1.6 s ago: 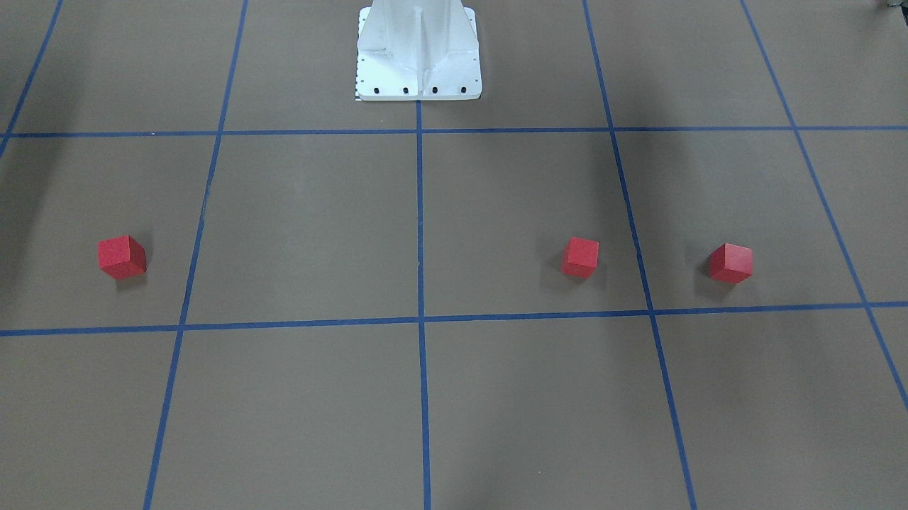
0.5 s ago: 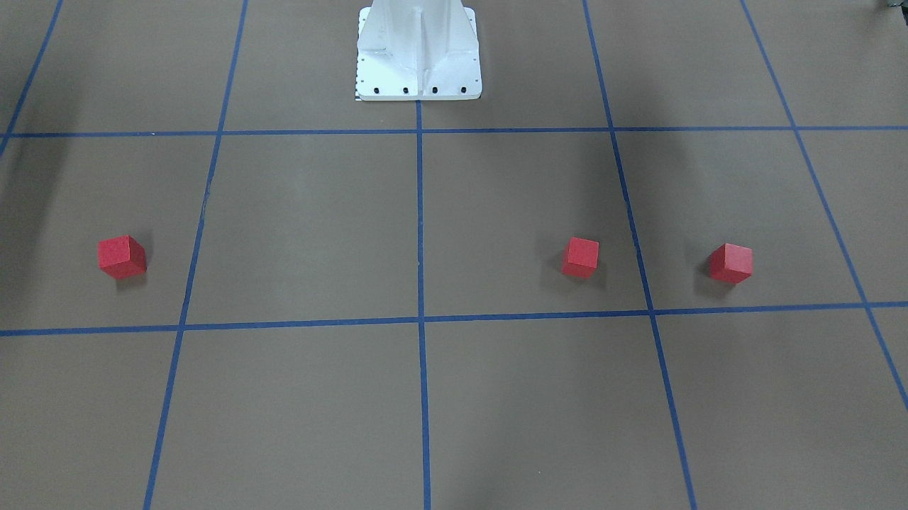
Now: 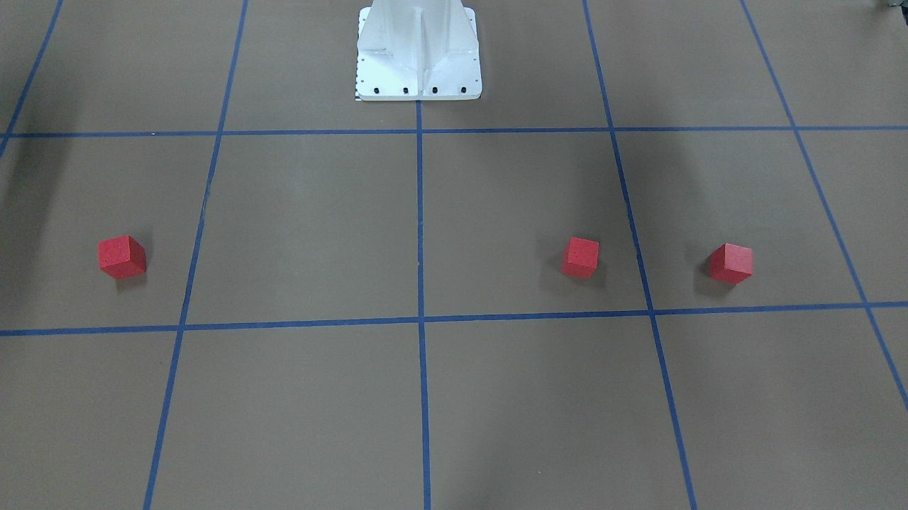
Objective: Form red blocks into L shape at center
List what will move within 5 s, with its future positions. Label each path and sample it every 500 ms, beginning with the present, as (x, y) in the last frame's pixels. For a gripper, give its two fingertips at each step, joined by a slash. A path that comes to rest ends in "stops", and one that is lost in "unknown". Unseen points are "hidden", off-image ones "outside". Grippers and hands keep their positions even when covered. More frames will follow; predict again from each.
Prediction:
red block: (122, 256) (122, 256) (122, 256) (122, 256) (122, 256) (124, 257) (140, 262) (156, 266) (241, 248) (328, 230) (411, 212)
robot's right gripper: outside outside outside (94, 254)/(34, 270) (130, 248)/(74, 263) (137, 251)/(84, 265) (137, 257)/(105, 265) (185, 265)/(153, 274) (313, 242)/(281, 246) (406, 225)/(376, 225) (424, 214)/(396, 214)

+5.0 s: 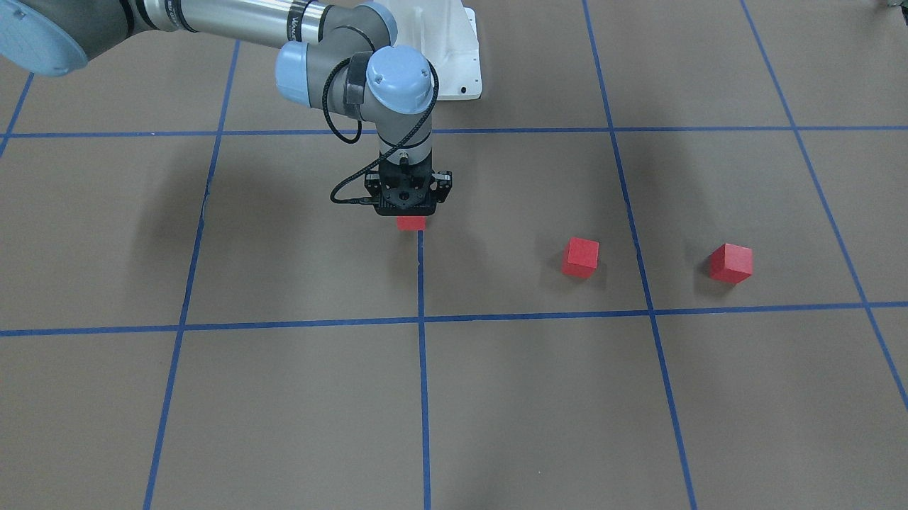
robot's left gripper: outside outside outside outside outside outside outside (867, 254)/(805, 230) (721, 261)/(669, 238) (639, 261)/(588, 243) (609, 263)/(560, 247)
robot's right gripper: (424, 214)/(396, 214) (427, 210)/(400, 210) (429, 210)/(402, 210) (432, 210)/(405, 211) (433, 209)/(405, 210) (443, 205)/(396, 205) (427, 225)/(376, 226) (325, 246)/(265, 252) (171, 255)/(101, 267) (81, 256)/(7, 267) (52, 254)/outside

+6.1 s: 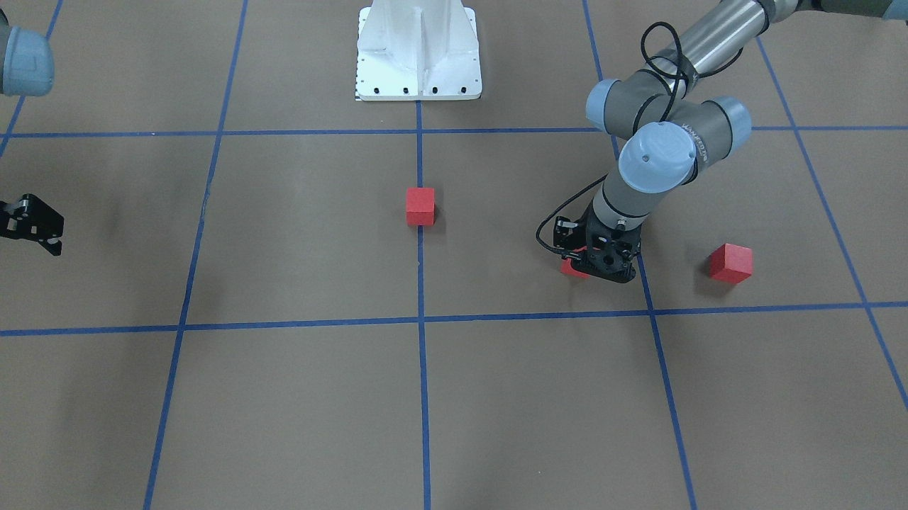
red block: (580, 256) (534, 253) (488, 250) (447, 248) (426, 244) (424, 240) (422, 236) (420, 233) stops
robot's left gripper: (593, 266)/(565, 259) (564, 267)/(536, 260) (498, 258)/(469, 252) (447, 257)/(418, 253) (437, 248)/(408, 246) (439, 242)/(411, 241) (437, 240)/(409, 239) (434, 238)/(406, 237) stops
robot's right gripper: (50, 253)/outside (32, 253)/outside outside outside stops

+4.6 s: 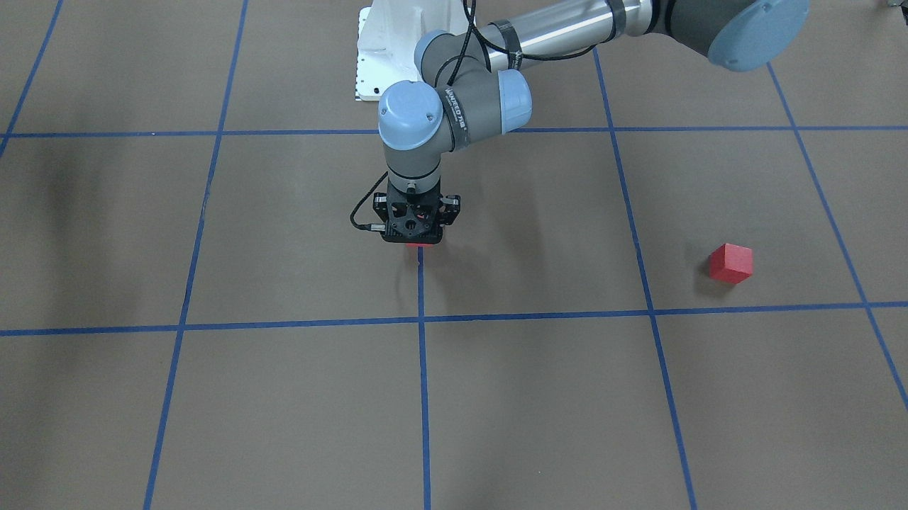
robot's left gripper: (432, 234)/(404, 233) (431, 234)/(403, 233) (431, 235)/(404, 233) (433, 235)/(405, 233) (433, 235)/(405, 233) (430, 234)/(403, 232) (432, 234)/(400, 231) (438, 229)/(388, 224) (529, 231)/(478, 219) (677, 251)/(624, 231) (780, 259)/(726, 235)

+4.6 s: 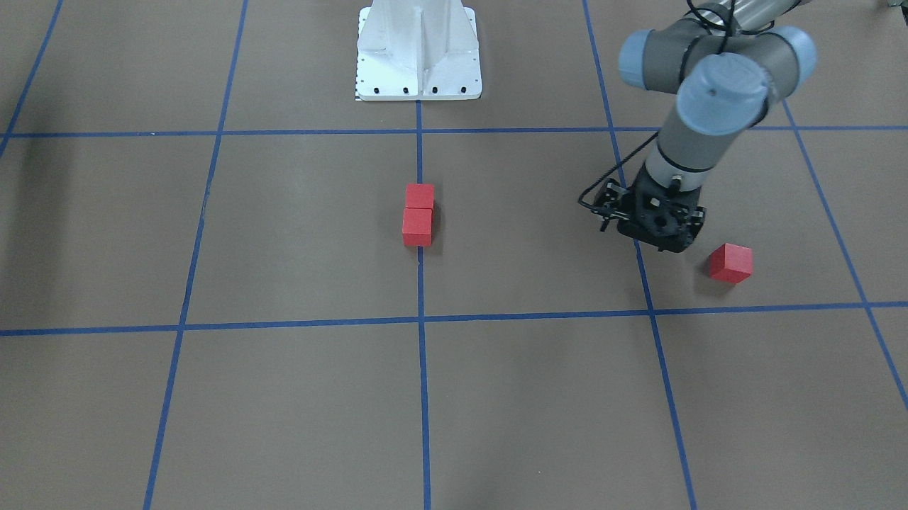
red block: (731, 264) (731, 264) (731, 264) (731, 264) (731, 264) (731, 264) (731, 264) (724, 264) (715, 264) (703, 265) (665, 261)
robot's left gripper: (698, 253)/(645, 232) (790, 261)/(735, 237) (795, 272)/(743, 255) (782, 279)/(733, 264) (772, 272)/(724, 258) (755, 268)/(708, 256) (761, 268)/(717, 258) (758, 268)/(718, 258) (745, 266)/(717, 259) (721, 269)/(691, 257) (689, 268)/(660, 253)

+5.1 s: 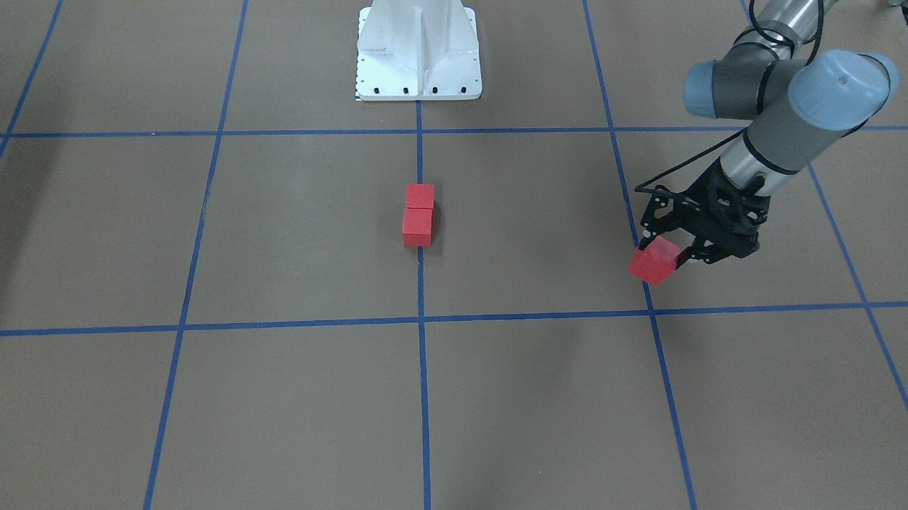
red block: (655, 261) (620, 245) (585, 230) (541, 226) (492, 231) (463, 237) (461, 237) (455, 230) (449, 223) stops
robot's left gripper: (674, 267)/(645, 250) (612, 244)/(589, 220) (594, 240)/(577, 213) (556, 241)/(544, 214) (492, 242)/(486, 215) (465, 256)/(463, 229) (463, 252)/(461, 226) (452, 237)/(450, 212) (448, 233)/(446, 208) stops

